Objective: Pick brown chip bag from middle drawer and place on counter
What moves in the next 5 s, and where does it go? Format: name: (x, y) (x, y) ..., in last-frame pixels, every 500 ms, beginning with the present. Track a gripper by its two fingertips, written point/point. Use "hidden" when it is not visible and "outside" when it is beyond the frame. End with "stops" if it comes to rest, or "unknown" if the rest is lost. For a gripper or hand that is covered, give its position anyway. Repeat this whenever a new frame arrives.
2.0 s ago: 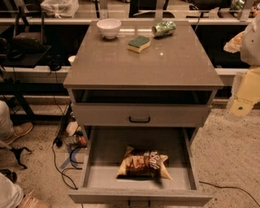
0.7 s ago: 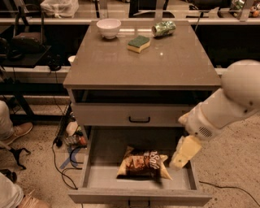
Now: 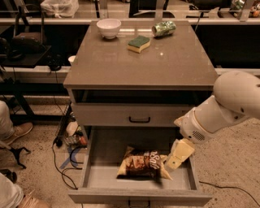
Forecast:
brown chip bag: (144, 164) (144, 164) (144, 164) (144, 164) (144, 164) (144, 164) (144, 164) (144, 165) (146, 158) (153, 151) (169, 149)
robot gripper: (168, 169)/(166, 154) (159, 171)/(158, 156) (149, 173)/(149, 157) (139, 174)/(139, 159) (134, 175)/(136, 160) (134, 175)/(135, 160) (134, 176)/(136, 161) (136, 169)/(136, 161) (137, 158)/(137, 153) (144, 149)/(143, 144) (162, 147)/(161, 142)

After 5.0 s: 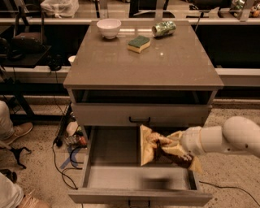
brown chip bag: (169, 149) (183, 136) (210, 104) (225, 83) (224, 79) (213, 50) (197, 33) (175, 38) (167, 44) (163, 49) (161, 47)
robot gripper: (162, 147)/(161, 142) (175, 135)/(174, 128) (199, 103)/(198, 97) (211, 81)/(211, 72) (211, 77)/(211, 68) (204, 47)/(203, 40) (188, 27)/(188, 22) (168, 31)/(168, 25) (158, 36)/(159, 30) (158, 42)/(160, 34) (170, 50)/(173, 38)

